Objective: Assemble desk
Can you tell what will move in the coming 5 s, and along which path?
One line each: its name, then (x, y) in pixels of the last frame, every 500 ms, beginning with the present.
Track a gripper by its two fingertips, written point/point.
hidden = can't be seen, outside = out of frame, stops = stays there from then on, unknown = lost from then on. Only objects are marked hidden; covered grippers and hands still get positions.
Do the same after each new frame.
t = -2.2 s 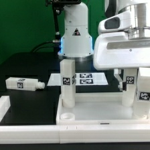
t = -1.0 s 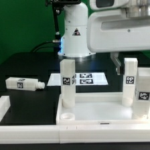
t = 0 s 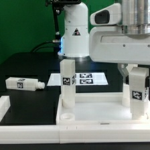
white desk leg: (139, 94) (142, 94) (142, 94) (143, 95) (143, 95) (141, 95) (140, 95) (141, 95) stops
gripper: (132, 84)/(146, 85) (141, 81)/(149, 85) (142, 82)/(146, 85) (130, 80)/outside (132, 82)/outside (137, 83)/outside (134, 82)/(141, 86) (134, 81)/(145, 85) (132, 79)/outside (131, 79)/outside (136, 79)/outside

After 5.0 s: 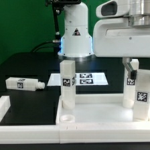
gripper: (136, 79)/outside (132, 78)/(139, 81) (136, 77)/(137, 81) (136, 75)/(146, 81) (133, 78)/outside (130, 82)/outside (135, 82)/(144, 85) (137, 80)/(140, 84) (142, 80)/(141, 85) (139, 79)/outside (134, 81)/outside

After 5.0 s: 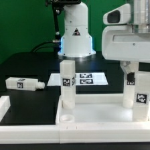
white desk leg: (142, 97) (140, 97) (140, 97) (135, 97) stops
white desk top: (103, 112) (102, 111) (101, 111) (98, 109) stops
gripper: (134, 81)/outside (141, 82)/outside (146, 83)/(148, 87) (145, 83)/(143, 88) (144, 77)/(143, 84) (136, 65)/(137, 71) (119, 61)/(125, 64) (107, 57)/(119, 59) (73, 49)/(79, 48) (73, 50)/(78, 49) (37, 57)/(37, 57)

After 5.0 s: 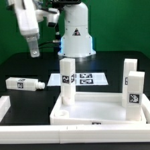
white desk leg: (24, 84) (24, 84) (24, 84) (24, 84) (24, 84) (24, 84) (26, 84) (26, 84) (26, 84) (29, 82) (35, 81)
gripper: (37, 57)/(37, 57) (37, 59)/(37, 60) (35, 66)/(33, 70) (37, 68)/(35, 72) (31, 70)/(28, 74) (28, 74)/(24, 81) (26, 78)/(21, 84) (28, 79)/(24, 86) (33, 80)/(29, 87) (33, 81)/(33, 84) (37, 80)/(42, 81)

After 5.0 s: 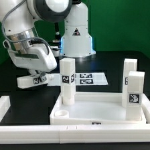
white desk leg: (35, 81) (34, 82) (34, 84) (34, 84) (34, 84) (34, 84) (34, 84) (31, 80) (22, 71) (14, 72) (6, 75)
gripper: (37, 80)/(42, 81) (33, 81)/(40, 81) (28, 79)/(41, 79) (21, 77)/(34, 76) (17, 79)/(28, 82) (16, 80)/(28, 84) (17, 85)/(28, 90) (19, 86)/(24, 88) (8, 67)/(14, 67) outside/(7, 57) outside/(1, 56)

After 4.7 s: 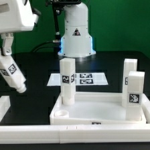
white desk leg: (135, 97) (135, 97) (135, 97) (135, 97) (135, 97) (135, 96) (135, 95) (136, 93) stops
white desk leg: (11, 73) (18, 71) (48, 76) (68, 74) (65, 79) (61, 85) (63, 88) (65, 91) (65, 91) stops
gripper: outside/(6, 54) (10, 48)/(20, 48) (23, 56)/(33, 57) (67, 51)/(80, 51) (59, 54)/(71, 54) (55, 64)/(66, 66) (57, 70)/(69, 71) (60, 70)/(72, 72) (46, 66)/(73, 70) (39, 66)/(64, 69) (55, 71)/(79, 74)

